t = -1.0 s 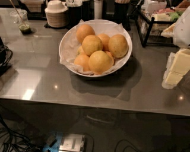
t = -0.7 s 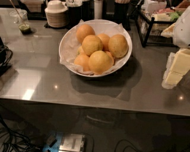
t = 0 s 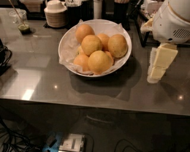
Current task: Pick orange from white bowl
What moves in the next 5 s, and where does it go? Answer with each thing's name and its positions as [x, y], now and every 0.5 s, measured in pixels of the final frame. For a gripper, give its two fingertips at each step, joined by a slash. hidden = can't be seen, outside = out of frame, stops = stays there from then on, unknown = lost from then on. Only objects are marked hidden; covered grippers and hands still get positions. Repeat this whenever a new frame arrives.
cream two-finger gripper: [152, 80]/[142, 30] [129, 71]/[116, 20] [109, 61]/[98, 14] [93, 52]/[88, 10] [83, 45]/[88, 7] [76, 39]/[90, 11] [70, 42]/[93, 20] [71, 49]/[94, 29] [72, 58]/[96, 39] [76, 57]/[97, 39] [80, 54]/[98, 39]

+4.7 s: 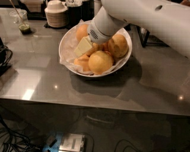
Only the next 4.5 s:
yellowish orange: [92, 45] [92, 45] [92, 45] [92, 45] [93, 45] [96, 38] [98, 25] [97, 16] [102, 12] [110, 17]
cream two-finger gripper: [77, 56]/[97, 39] [82, 54]/[98, 40] [83, 53]/[99, 40] [83, 52]/[99, 40] [83, 51]/[99, 40] [86, 40]/[103, 32] [89, 26]/[104, 17] [90, 18]/[103, 6] [95, 16]/[108, 1] [102, 28]/[118, 3]

